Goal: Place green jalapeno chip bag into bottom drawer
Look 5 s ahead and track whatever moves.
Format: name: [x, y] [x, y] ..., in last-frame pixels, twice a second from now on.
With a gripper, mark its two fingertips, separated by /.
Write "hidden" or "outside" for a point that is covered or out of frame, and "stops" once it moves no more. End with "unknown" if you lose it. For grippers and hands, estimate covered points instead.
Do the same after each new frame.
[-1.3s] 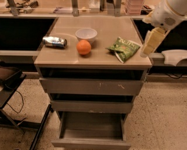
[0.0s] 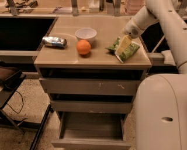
green jalapeno chip bag: [123, 49] [124, 50] [124, 50] [124, 50] [123, 49] [123, 48] [127, 41] [138, 41] [143, 43] [144, 54] [144, 79]
robot gripper: [117, 54]/[119, 42] [118, 60]/[119, 46] [118, 61]/[119, 49] [117, 59]/[118, 51] [117, 56]/[118, 52] [118, 54]/[118, 52] [120, 48]/[121, 45] [127, 49]/[128, 46] [130, 52]/[131, 48] [130, 61]/[131, 58] [130, 82]/[131, 79]

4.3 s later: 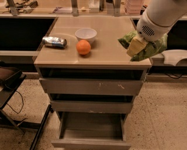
green jalapeno chip bag: [144, 45] [144, 70] [145, 96] [144, 104] [145, 116] [147, 130] [143, 134] [144, 129] [141, 127] [133, 128] [125, 129]
robot gripper: [129, 54]/[131, 51] [130, 75]/[131, 72] [131, 98]/[132, 95] [131, 104]/[131, 101] [131, 115]/[132, 112] [133, 128]/[133, 125] [131, 132]/[131, 129] [133, 126]/[133, 123] [131, 124]/[131, 122] [124, 125]/[124, 123] [116, 126]/[117, 124]

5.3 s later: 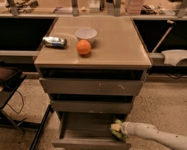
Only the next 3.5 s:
green jalapeno chip bag: [119, 129] [116, 129] [111, 128] [107, 127] [105, 126] stops
robot gripper: [111, 127]/[112, 125] [109, 127]/[110, 125] [105, 126]/[106, 124] [101, 124]/[103, 123] [99, 124]/[101, 122] [98, 124]/[100, 122] [99, 125]/[101, 122] [99, 126]/[102, 121]

